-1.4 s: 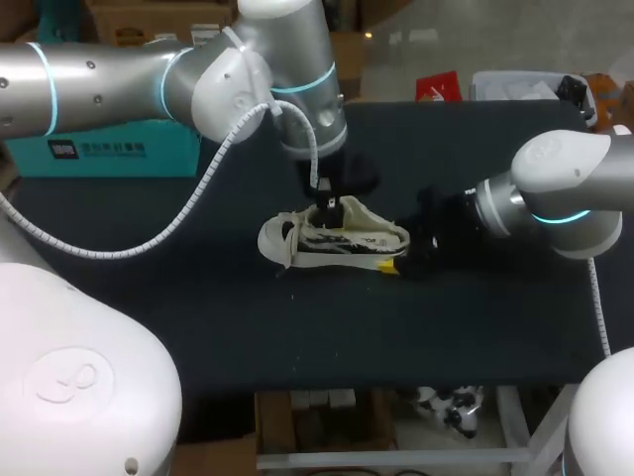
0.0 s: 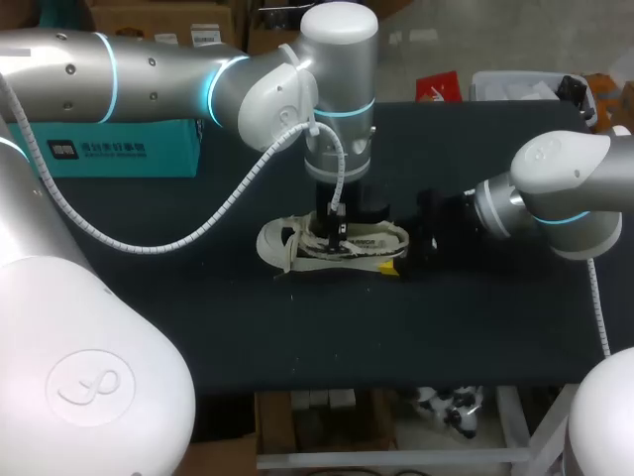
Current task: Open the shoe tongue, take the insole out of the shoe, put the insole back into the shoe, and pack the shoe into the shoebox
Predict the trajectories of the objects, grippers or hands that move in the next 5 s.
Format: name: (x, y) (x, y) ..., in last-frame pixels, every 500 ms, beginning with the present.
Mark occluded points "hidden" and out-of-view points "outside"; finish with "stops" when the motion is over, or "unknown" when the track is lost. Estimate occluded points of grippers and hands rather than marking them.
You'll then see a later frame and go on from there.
blue and white insole: (337, 245) (337, 245) (337, 245) (337, 244) (337, 244) (337, 243) (337, 241) (338, 240) (339, 238) (341, 234) (350, 221)
robot's left gripper: (339, 254) (336, 254) (337, 251) (337, 249) (337, 242) (337, 234) (340, 228) (343, 230) (347, 226) (344, 222) (352, 204)

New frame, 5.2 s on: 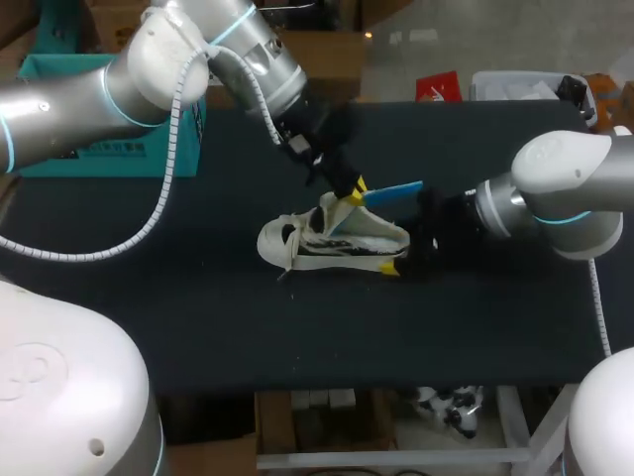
black and white canvas sneaker: (334, 237) (334, 236) (335, 236) (335, 236) (335, 236) (335, 236) (335, 238) (337, 241) (342, 243) (341, 246) (341, 249)
blue and white insole: (356, 213) (354, 196) (349, 181) (295, 196) (260, 214) (240, 224) (237, 228) (239, 218) (245, 188) (241, 166) (243, 157)
robot's left gripper: (361, 192) (369, 171) (345, 164) (290, 181) (249, 199) (234, 211) (228, 215) (235, 208) (243, 172) (230, 147) (243, 143)
robot's right gripper: (387, 250) (403, 244) (410, 213) (380, 196) (356, 198) (346, 206) (345, 208) (348, 207) (359, 209) (357, 213) (358, 223)

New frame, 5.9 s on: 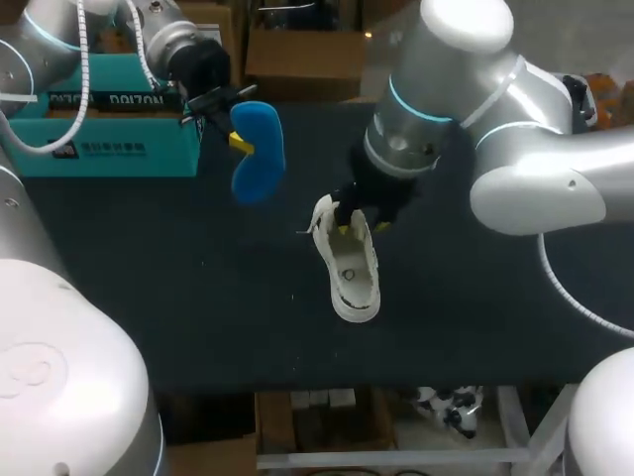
blue and white insole: (259, 153) (267, 151) (276, 154) (284, 161) (290, 169) (299, 173) (312, 172) (317, 175) (323, 195) (330, 217) (334, 232)
robot's left gripper: (254, 138) (267, 137) (270, 138) (272, 145) (282, 153) (295, 157) (307, 159) (311, 163) (315, 183) (328, 202) (328, 215)
robot's right gripper: (364, 224) (392, 207) (402, 210) (405, 203) (396, 211) (399, 220) (391, 229) (393, 232) (388, 230) (382, 239) (374, 246)

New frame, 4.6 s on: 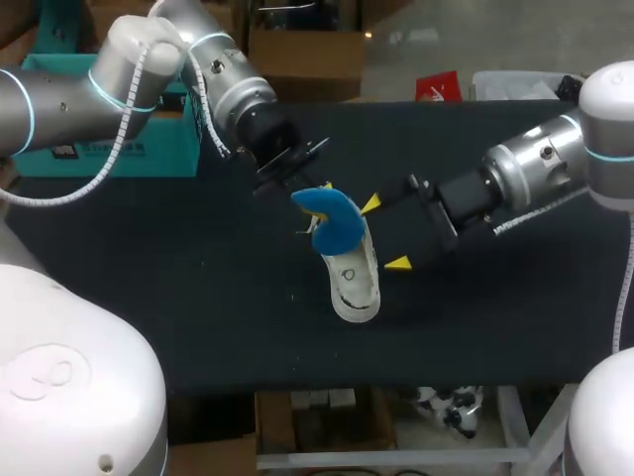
blue and white insole: (332, 221) (335, 235) (340, 250) (345, 257) (347, 258) (346, 266) (348, 273) stops
robot's left gripper: (327, 205) (330, 218) (334, 235) (341, 241) (340, 247) (314, 223) (290, 193) (289, 181) (289, 192) (290, 207) (298, 224)
robot's right gripper: (381, 241) (373, 249) (371, 254) (368, 256) (366, 255) (362, 256) (364, 262) (366, 265) stops

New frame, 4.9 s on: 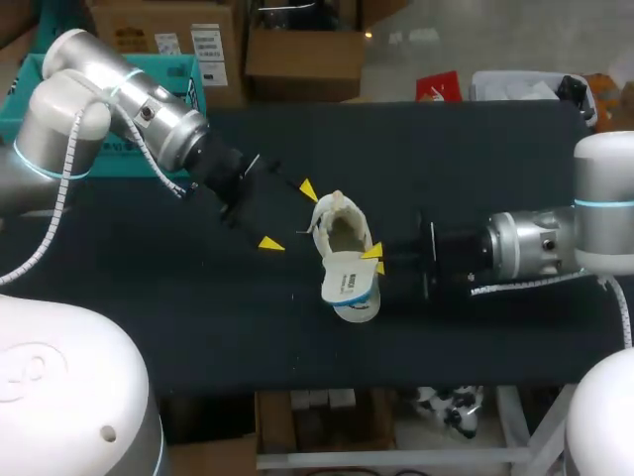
blue and white insole: (349, 274) (350, 278) (347, 276) (347, 272) (348, 269) (347, 265) (347, 262) stops
robot's left gripper: (296, 220) (303, 242) (320, 256) (329, 255) (334, 251) (337, 247) (335, 247) (334, 244) (333, 247) (334, 256) (331, 255)

